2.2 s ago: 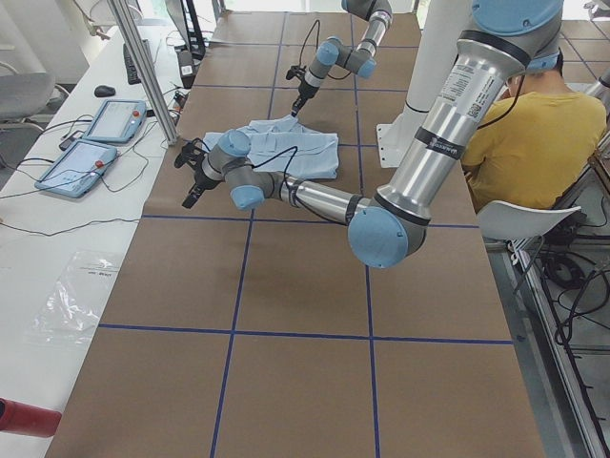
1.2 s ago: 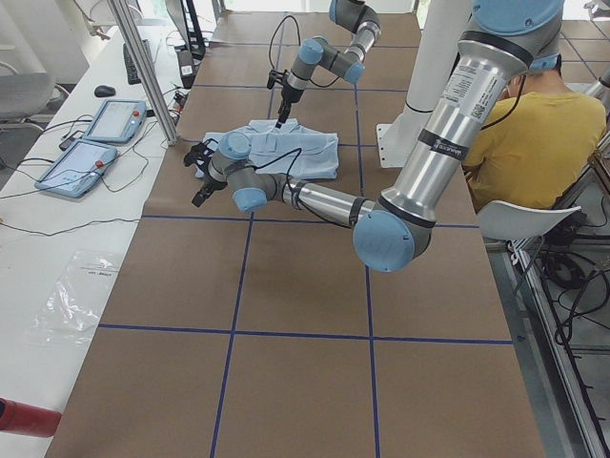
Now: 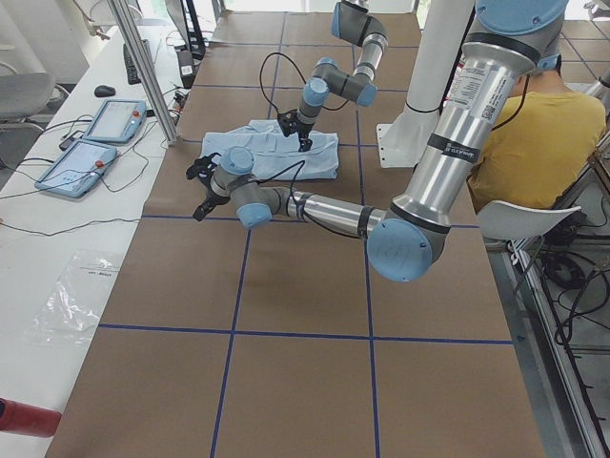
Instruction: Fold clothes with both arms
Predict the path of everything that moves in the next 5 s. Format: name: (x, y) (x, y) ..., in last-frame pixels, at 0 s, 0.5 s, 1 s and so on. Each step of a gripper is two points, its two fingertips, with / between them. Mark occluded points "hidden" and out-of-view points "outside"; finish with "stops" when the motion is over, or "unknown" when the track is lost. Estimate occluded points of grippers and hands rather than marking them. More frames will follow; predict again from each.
robot's right gripper: (298, 150)/(291, 133) (305, 155)/(297, 139) (305, 155)/(296, 139) (304, 157)/(298, 142) (306, 158)/(302, 144) (304, 154)/(302, 149) (303, 152)/(302, 150) (296, 147)/(296, 147) (293, 136)/(293, 136) (300, 118)/(300, 118) (299, 111)/(298, 110)

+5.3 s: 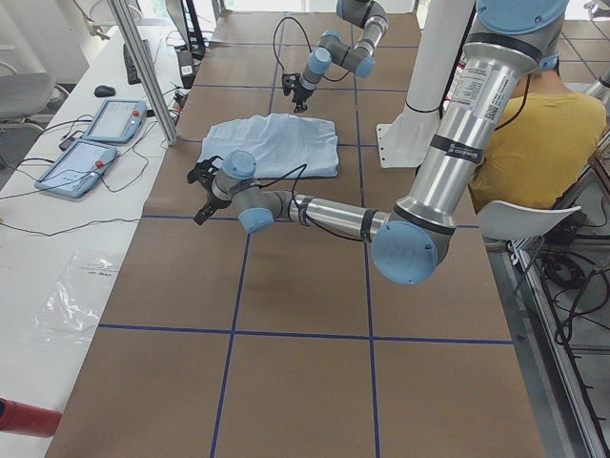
robot's left gripper: (201, 221)/(219, 204) (223, 199)/(237, 180) (283, 181)/(290, 160) (310, 176)/(313, 157) (319, 175)/(321, 160) (320, 172)/(320, 171) (321, 172)/(321, 170) (323, 179)/(325, 164) (329, 179)/(331, 166) (332, 178)/(334, 167) (334, 172)/(334, 172)
robot's right gripper: (296, 112)/(294, 104) (286, 105)/(285, 92) (289, 98)/(288, 87) (289, 97)/(288, 87) (289, 98)/(288, 87) (290, 98)/(289, 88) (293, 101)/(294, 92) (294, 102)/(295, 92) (294, 102)/(295, 93) (294, 102)/(295, 93) (297, 106)/(301, 98)

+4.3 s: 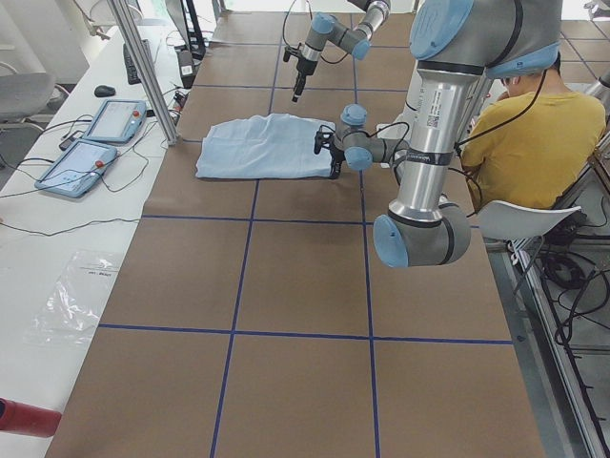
light blue shirt: (270, 148) (270, 148) (270, 148) (270, 148) (270, 148) (270, 148) (270, 147) (274, 146) (287, 144) (297, 143) (291, 146)
robot's left gripper: (331, 178)/(332, 166) (333, 175)/(334, 170) (334, 171)/(334, 171) (333, 170)/(333, 170) (333, 168)/(333, 168) (333, 168)/(333, 167) (333, 167)/(333, 167) (335, 155)/(335, 155) (346, 125)/(346, 125) (348, 116)/(348, 116) (306, 134)/(306, 134)
robot's right gripper: (294, 102)/(295, 93) (295, 104)/(297, 95) (305, 113)/(313, 107) (326, 128)/(337, 122) (329, 139)/(340, 133) (328, 141)/(337, 137) (330, 139)/(330, 139) (327, 135)/(327, 135) (342, 102)/(342, 102) (337, 96)/(337, 95) (299, 115)/(299, 115)

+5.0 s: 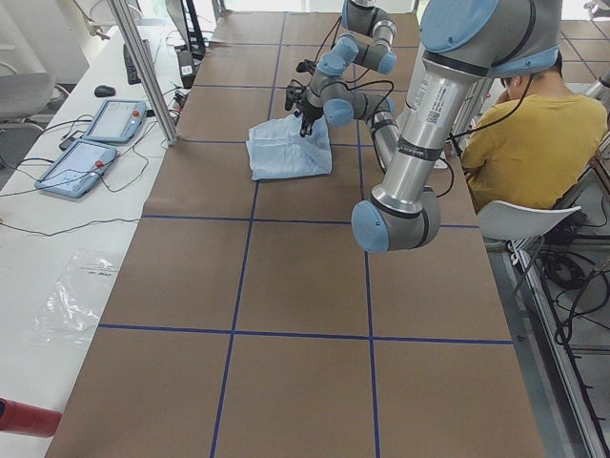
light blue shirt: (291, 146) (286, 147) (281, 148) (276, 149) stops
robot's left gripper: (307, 134)/(307, 134) (275, 149)/(275, 149) (263, 159)/(263, 159) (256, 159)/(256, 158) (253, 165)/(253, 164) (247, 168)/(250, 155) (252, 167)/(257, 150) (256, 172)/(261, 155) (256, 166)/(258, 161) (247, 167)/(247, 167) (239, 166)/(239, 164)
robot's right gripper: (300, 115)/(300, 115) (279, 126)/(279, 126) (262, 130)/(262, 130) (251, 130)/(251, 130) (246, 133)/(250, 131) (241, 125)/(251, 117) (245, 111)/(252, 103) (246, 110)/(253, 103) (247, 111)/(254, 104) (248, 112)/(255, 105) (254, 120)/(261, 112)

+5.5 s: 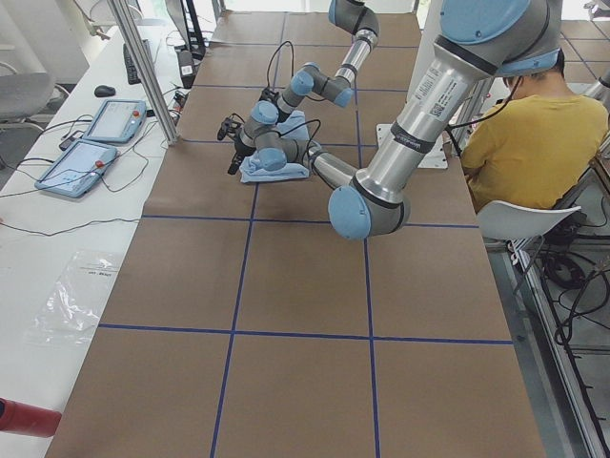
robot's right gripper: (261, 138)/(268, 126) (263, 138)/(267, 123) (249, 125)/(254, 110) (235, 115)/(240, 102) (244, 124)/(251, 115) (256, 132)/(260, 127) (261, 132)/(264, 129) (263, 131)/(263, 131) (262, 129)/(262, 129) (258, 127)/(259, 126) (248, 111)/(253, 102)

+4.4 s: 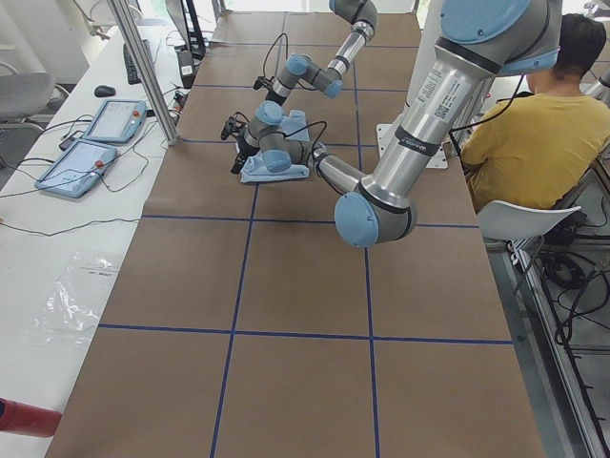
robot's left gripper: (234, 172)/(242, 155) (237, 171)/(246, 153) (243, 167)/(256, 152) (234, 207)/(254, 191) (243, 286)/(260, 261) (264, 309)/(276, 278) (282, 327)/(290, 294) (285, 325)/(293, 292) (282, 322)/(290, 289) (284, 325)/(292, 292) (286, 326)/(293, 293)
robot's right gripper: (259, 127)/(259, 127) (249, 116)/(254, 107) (253, 68)/(255, 56) (273, 21)/(271, 10) (305, 12)/(305, 2) (317, 12)/(318, 4) stops

